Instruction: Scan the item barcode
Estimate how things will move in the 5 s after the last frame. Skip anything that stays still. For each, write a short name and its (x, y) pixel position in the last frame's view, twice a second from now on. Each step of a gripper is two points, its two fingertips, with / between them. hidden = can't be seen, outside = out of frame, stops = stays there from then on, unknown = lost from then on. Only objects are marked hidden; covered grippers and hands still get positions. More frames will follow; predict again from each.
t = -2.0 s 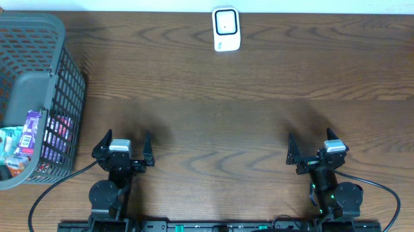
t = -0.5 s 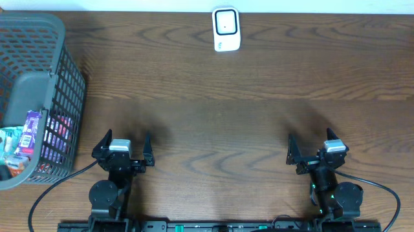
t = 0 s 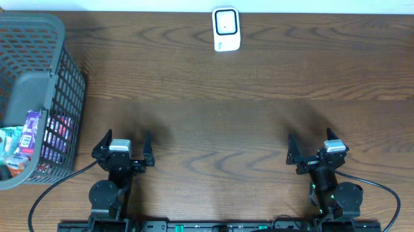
robot's left gripper: (113, 130)/(148, 133) (113, 130)/(148, 133) (122, 130)/(153, 133) (117, 122)/(148, 126) (94, 97)/(133, 100) (52, 56)/(104, 51) outside/(28, 14) outside/(13, 13) outside/(7, 21) outside/(14, 36) outside/(10, 87)

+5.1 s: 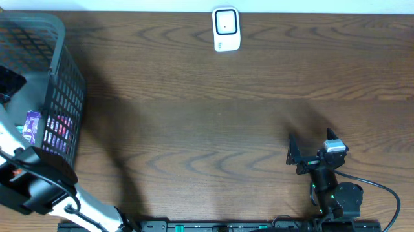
purple packet: (43, 137) (43, 137) (43, 137) (43, 137) (33, 116) (37, 64) (125, 60) (187, 92) (199, 110) (205, 106) (205, 106)
robot's left gripper: outside/(14, 92) (13, 130)/(35, 103) (33, 139)/(50, 119) (37, 147)/(57, 124) (41, 124)/(42, 122) outside (154, 63)/(156, 63) (191, 79)/(193, 79) (186, 96)/(207, 99) (64, 44)/(95, 32) outside/(0, 70)

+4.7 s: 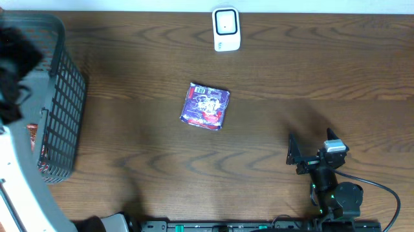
robot's left gripper: outside/(17, 47) outside/(2, 70) outside outside outside outside (11, 134)/(28, 115) (27, 148)/(46, 132) (32, 143)/(45, 133) (45, 146)/(46, 145) outside

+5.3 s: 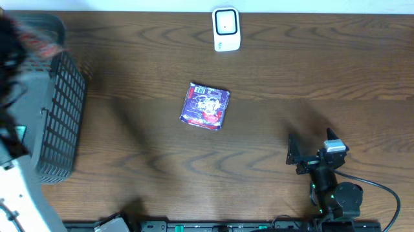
red-brown candy bar: (36, 39) (145, 62) (170, 96) (175, 105) stops
small orange and white pack: hidden (12, 169) (12, 169) (12, 169) (12, 169) hidden hidden hidden (12, 169) (9, 137) (53, 59)
robot's left gripper: (22, 19)/(23, 18) (157, 58)/(159, 57) (171, 83)/(172, 83) (154, 74)/(185, 70) outside/(14, 45) outside/(10, 124) outside/(7, 122) outside/(18, 137) (11, 175)/(30, 151) (20, 148)/(21, 146) (28, 42)/(29, 39)

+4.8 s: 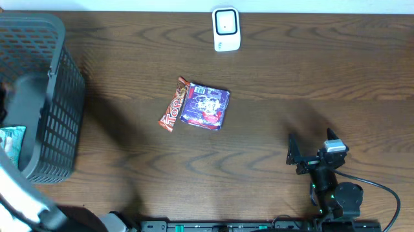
small orange and white pack: (4, 89) (122, 38) (202, 73) hidden hidden (244, 134) stops
robot's left gripper: outside (140, 36)/(141, 34) (215, 82)/(218, 82) (235, 109)/(242, 111) (222, 101)/(243, 105) (128, 36)/(157, 31) outside/(20, 47) outside outside outside/(8, 119) outside/(25, 126)

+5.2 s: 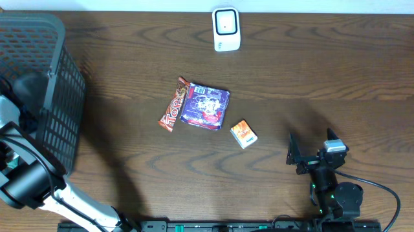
teal packet: (10, 146) (10, 146) (17, 128) (32, 78) (107, 61) (177, 78) (223, 108) (236, 108) stops
robot's left gripper: outside/(26, 132) (9, 144)/(11, 143) (13, 128)/(15, 126) (16, 66)/(17, 63) (104, 34)/(106, 33) (182, 76)/(185, 76) (232, 101)/(234, 102) (229, 103)/(249, 105) (167, 87)/(199, 82) (149, 106)/(181, 97) (149, 107)/(181, 97)

